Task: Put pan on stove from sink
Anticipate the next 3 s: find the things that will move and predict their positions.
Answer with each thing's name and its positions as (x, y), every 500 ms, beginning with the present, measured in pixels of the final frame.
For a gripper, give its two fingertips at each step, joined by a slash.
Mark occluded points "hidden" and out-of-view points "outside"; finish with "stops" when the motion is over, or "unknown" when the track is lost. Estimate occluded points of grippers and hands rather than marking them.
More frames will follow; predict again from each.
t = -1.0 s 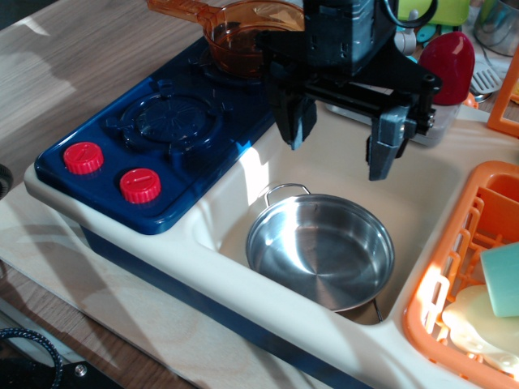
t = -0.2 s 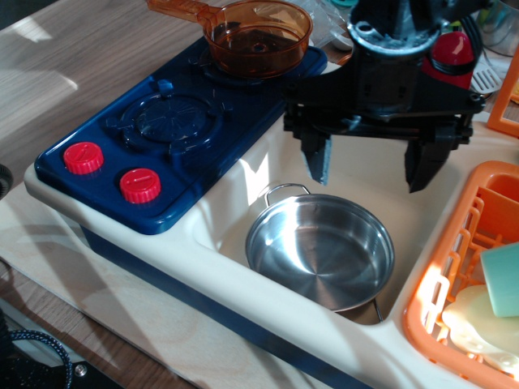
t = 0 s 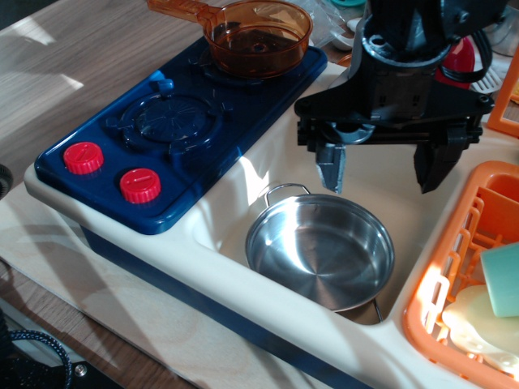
steel pan: (320, 253) (320, 253) (320, 253) (324, 249) (304, 236) (299, 192) (294, 148)
black robot gripper: (335, 193)/(426, 193) (345, 212)/(427, 200) (332, 244)/(408, 222) (347, 252)/(401, 234) (367, 246)/(380, 239) (364, 203)/(382, 198) (361, 160)/(383, 156)

